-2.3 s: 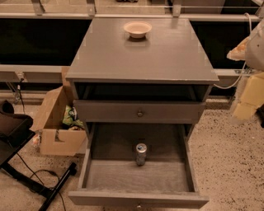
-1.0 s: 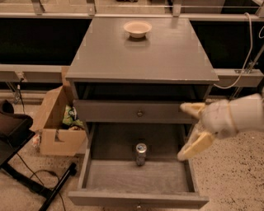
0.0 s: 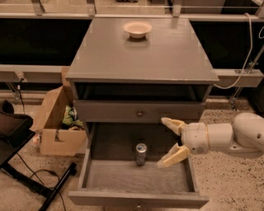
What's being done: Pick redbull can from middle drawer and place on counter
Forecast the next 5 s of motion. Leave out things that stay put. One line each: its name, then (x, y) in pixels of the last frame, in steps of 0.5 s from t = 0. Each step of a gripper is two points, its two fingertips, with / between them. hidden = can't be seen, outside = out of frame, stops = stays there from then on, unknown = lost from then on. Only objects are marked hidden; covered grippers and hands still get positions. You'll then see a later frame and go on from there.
silver Red Bull can: (141, 155) (141, 155) (141, 155) (141, 155) (141, 155) (141, 155) (135, 160) (139, 153) (145, 132) (151, 103) (158, 75)
yellow-fingered robot gripper: (158, 165)/(162, 120) (151, 167)/(156, 126) (143, 168)/(150, 132) (143, 163)/(150, 130) (141, 162)/(149, 131) (135, 165)/(143, 142) (129, 162)/(131, 150) (132, 153)/(135, 143) (139, 129)/(142, 121) (147, 98)/(151, 91) (155, 68)/(160, 61)

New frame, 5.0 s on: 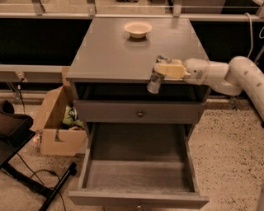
silver Red Bull can: (158, 75) (140, 43) (126, 24) (116, 36) (106, 48) (104, 50) stops
yellow-fingered robot gripper: (155, 68)/(160, 61) (134, 34)/(140, 29) (117, 16)/(124, 9) (107, 30)/(113, 23) (97, 44)/(103, 37) (95, 47)/(101, 39) (93, 51)/(101, 40) (92, 52)/(102, 35) (87, 44)/(99, 23) outside outside

